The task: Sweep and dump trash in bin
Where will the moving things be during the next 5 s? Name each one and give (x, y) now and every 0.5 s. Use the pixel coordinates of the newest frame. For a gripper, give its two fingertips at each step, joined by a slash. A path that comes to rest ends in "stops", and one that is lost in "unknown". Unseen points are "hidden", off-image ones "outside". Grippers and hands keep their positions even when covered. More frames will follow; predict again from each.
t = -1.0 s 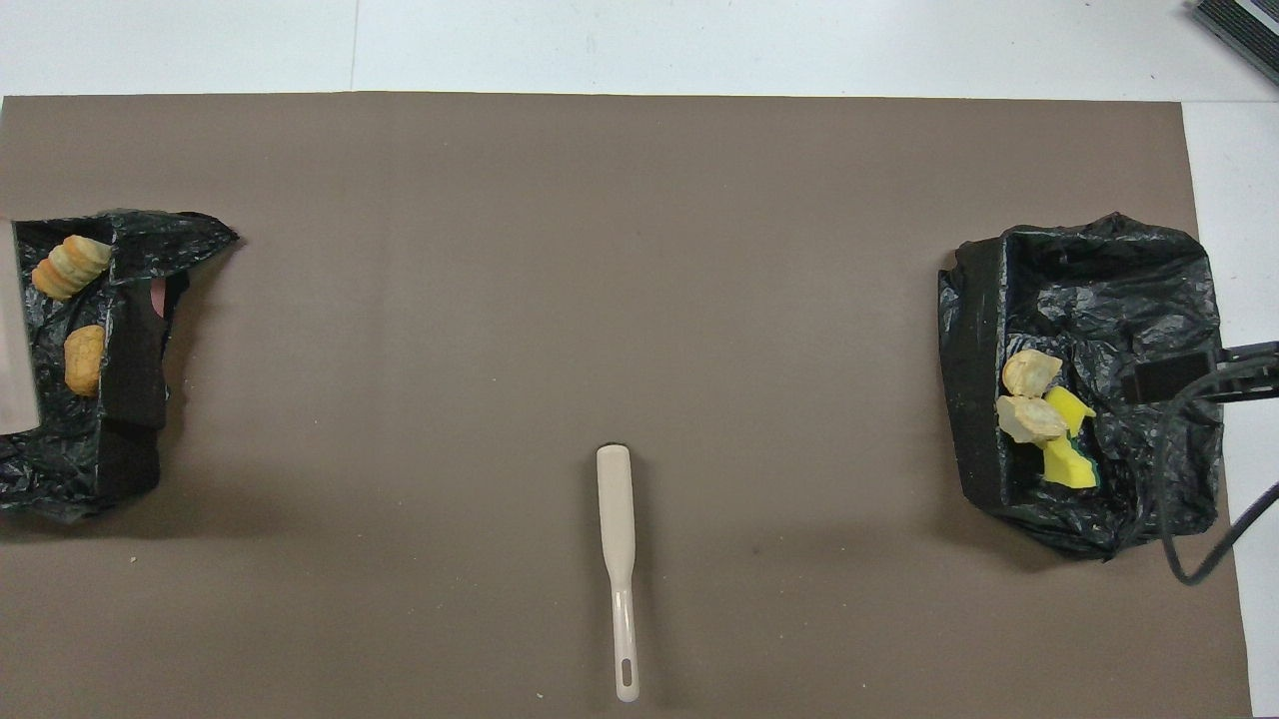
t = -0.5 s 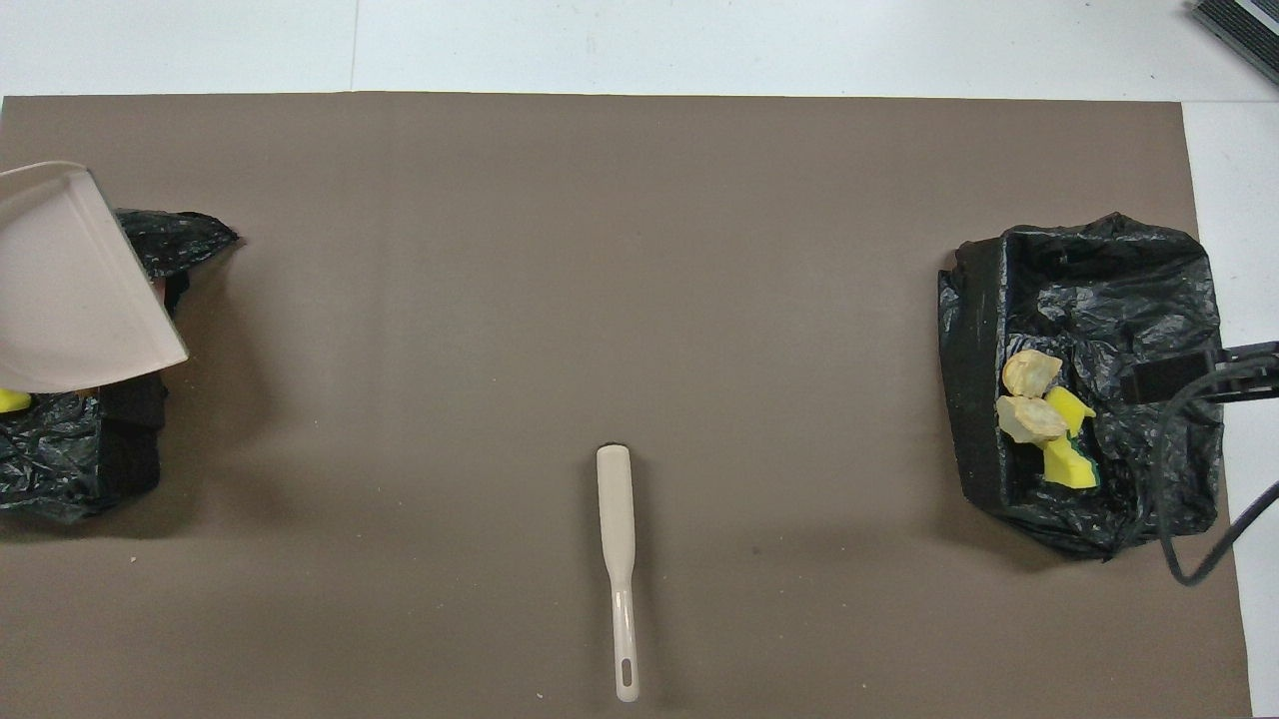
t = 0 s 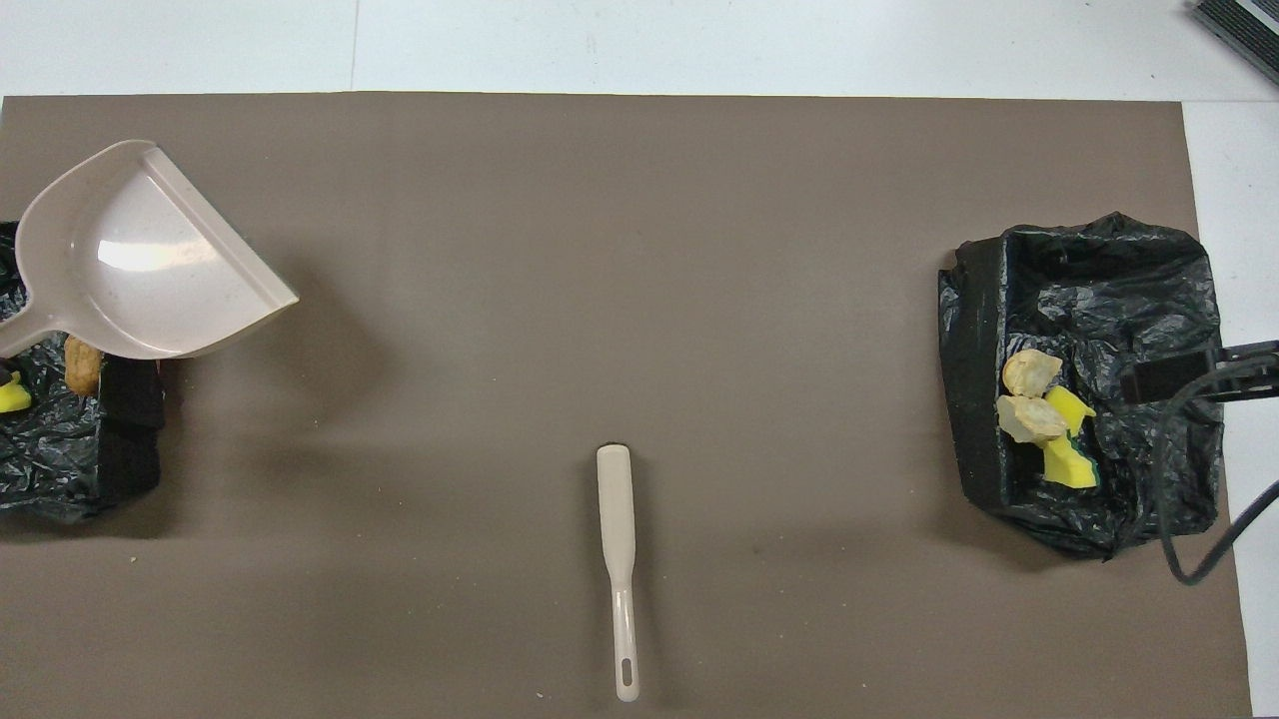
beige dustpan: (136, 268) (278, 250) (462, 259) (599, 269) (615, 279) stops
robot's left gripper: (128, 372)/(102, 354) (335, 387)/(306, 375) (508, 391)/(480, 384) (586, 373)/(561, 368) (617, 369)/(581, 367) (570, 312)/(490, 318) (389, 263)/(305, 273) (219, 252)/(128, 254) (136, 284)/(36, 285) (110, 343)/(3, 341) (97, 369)/outside

